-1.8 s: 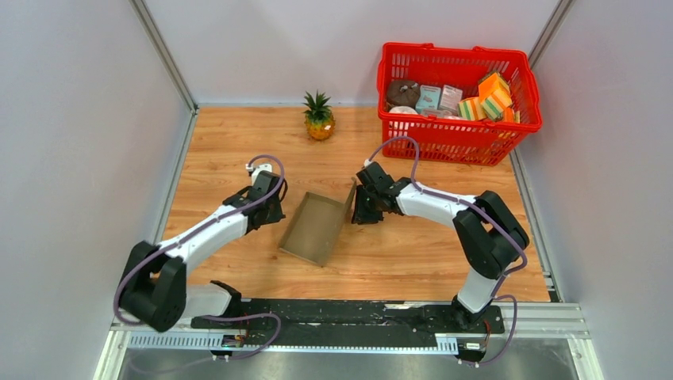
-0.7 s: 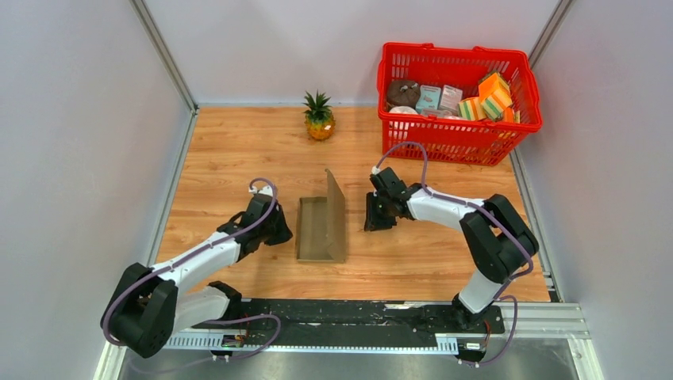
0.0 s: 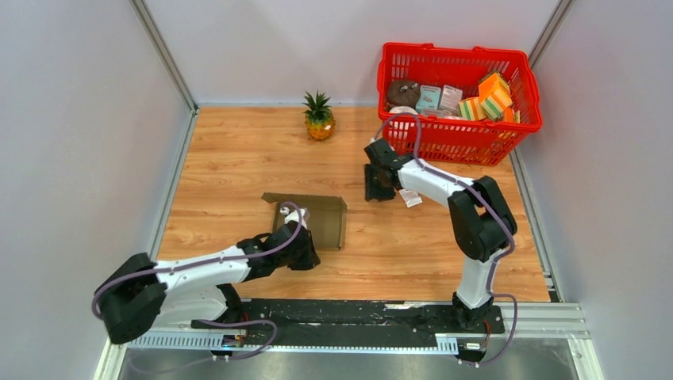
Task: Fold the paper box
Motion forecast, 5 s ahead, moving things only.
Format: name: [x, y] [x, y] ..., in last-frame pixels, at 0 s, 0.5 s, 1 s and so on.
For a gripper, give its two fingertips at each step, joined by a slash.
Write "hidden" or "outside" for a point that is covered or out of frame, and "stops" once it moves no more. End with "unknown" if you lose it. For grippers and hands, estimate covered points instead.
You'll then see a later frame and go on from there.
small white packet: [410, 196] hidden hidden hidden hidden [410, 196] [410, 197] [405, 207] [360, 228] [309, 230] [294, 225]
robot's left gripper: [317, 260]/[319, 260] [251, 228]/[267, 223] [252, 228]/[252, 228] [273, 223]/[273, 223] [260, 220]/[263, 218] [256, 221]/[262, 219] [264, 225]/[269, 223] [261, 227]/[266, 226] [262, 227]/[267, 226] [250, 229]/[263, 224] [254, 210]/[270, 208]
robot's right gripper: [368, 199]/[378, 199] [385, 225]/[408, 228] [362, 227]/[364, 227] [343, 215]/[344, 215] [378, 206]/[391, 208] [405, 198]/[429, 206] [398, 197]/[421, 197] [400, 206]/[411, 206] [365, 231]/[374, 229] [305, 214]/[327, 203] [342, 209]/[363, 198]

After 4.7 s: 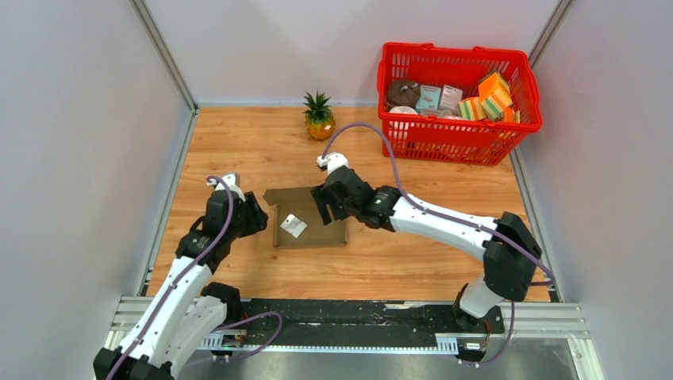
brown cardboard box: [310, 217] [311, 217] [312, 217] [312, 216] [315, 210] [320, 208] [320, 215] [318, 220] [316, 222] [314, 226] [312, 226]
robot's left gripper: [252, 220]/[266, 216] [252, 207]/[268, 205] [267, 191]/[276, 192] [271, 195]/[274, 196] [280, 191]/[280, 191] [287, 189]/[287, 189] [285, 201]/[285, 201] [282, 211]/[282, 211] [280, 212]/[280, 212] [278, 222]/[280, 222] [270, 232]/[275, 231]
robot's right gripper: [322, 210]/[344, 199] [341, 211]/[359, 200] [341, 202]/[352, 196] [345, 198]/[349, 196] [347, 189]/[347, 189] [355, 191]/[355, 191] [353, 203]/[353, 203] [357, 220]/[367, 218] [344, 223]/[370, 219] [312, 222]/[333, 210] [309, 233]/[325, 223]

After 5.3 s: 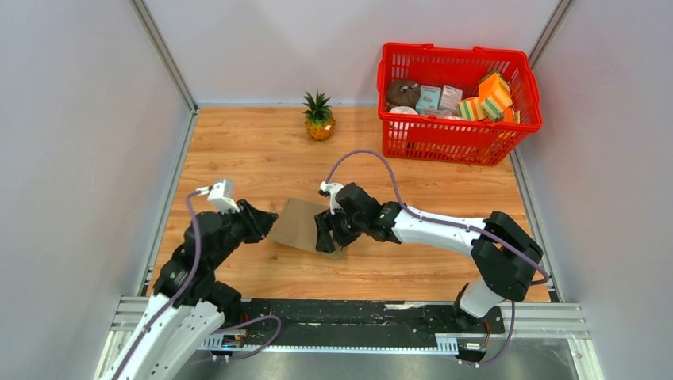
brown cardboard box: [310, 228] [312, 229] [312, 229] [312, 229] [313, 230] [316, 231] [320, 230] [323, 226] stops
robot's left gripper: [272, 215]/[277, 214] [290, 239]/[293, 239] [288, 239]/[291, 239] [266, 216]/[278, 213] [268, 225]/[282, 222] [271, 228]/[288, 225] [283, 229]/[299, 227] [300, 227]/[305, 225] [296, 228]/[301, 226] [297, 237]/[301, 232] [298, 235]/[302, 226]
robot's right gripper: [317, 248]/[333, 239] [325, 255]/[341, 247] [335, 244]/[354, 239] [340, 236]/[349, 236] [345, 236]/[348, 237] [349, 236]/[351, 236] [353, 235]/[355, 235] [356, 234]/[361, 235] [327, 243]/[351, 224] [319, 258]/[334, 234] [327, 244]/[335, 234]

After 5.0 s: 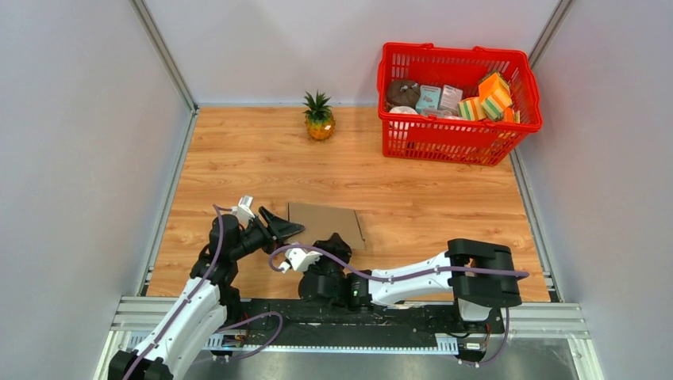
brown cardboard box: [325, 227] [335, 228] [339, 227] [343, 241] [345, 247] [345, 247] [345, 247] [345, 247] [345, 248] [345, 247] [346, 241]
robot's left gripper: [298, 235]/[302, 226] [264, 213]/[275, 206] [277, 219]/[285, 218] [298, 227]/[305, 229] [306, 214]/[313, 217] [313, 211]/[318, 214] [312, 211]/[317, 214] [315, 214]/[317, 215] [314, 217]/[314, 217] stops
robot's right gripper: [328, 244]/[335, 234] [337, 240]/[343, 233] [343, 233]/[350, 225] [345, 249]/[351, 241] [344, 249]/[351, 241] [344, 250]/[351, 241] [344, 250]/[350, 242] [344, 250]/[350, 242] [345, 250]/[351, 242] [345, 249]/[351, 240] [344, 244]/[351, 236]

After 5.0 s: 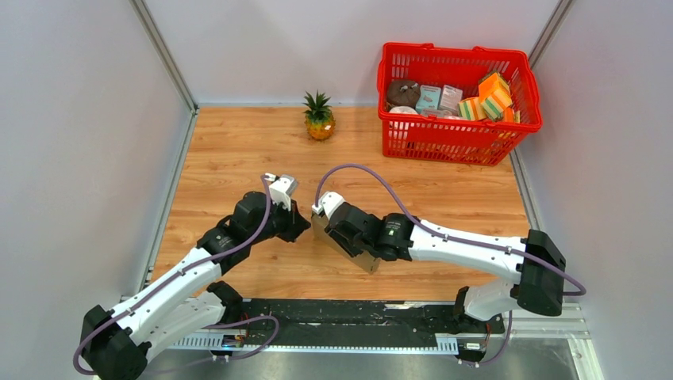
robot's left gripper: [310, 224]/[310, 224] [304, 224]/[309, 227] [314, 208]/[319, 211] [315, 205]/[317, 206] [316, 205]/[316, 205] [312, 207]/[312, 207] stops
robot's right gripper: [346, 241]/[352, 233] [349, 235]/[356, 227] [346, 239]/[352, 231] [345, 239]/[351, 231] [345, 239]/[351, 231] [344, 237]/[350, 229] [339, 240]/[364, 220] [371, 246]/[385, 241] [379, 243]/[384, 242] [379, 238]/[380, 238] [377, 234]/[377, 234]

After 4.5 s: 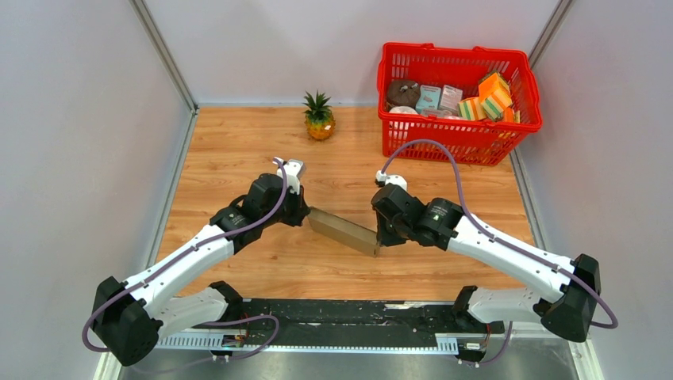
robot's left gripper: [310, 210]/[310, 210] [309, 210]/[309, 210] [308, 209]/[308, 209] [305, 209]/[305, 209] [305, 211]/[305, 211] [304, 211]/[304, 211] [302, 211]/[302, 211] [280, 207]/[297, 207] [290, 200]/[301, 199] [295, 207]/[298, 206] [290, 211]/[299, 209]
robot's right gripper: [379, 237]/[380, 237] [376, 234]/[377, 234] [376, 234]/[376, 234] [373, 236]/[373, 236] [362, 236]/[382, 238] [366, 229]/[378, 240] stops

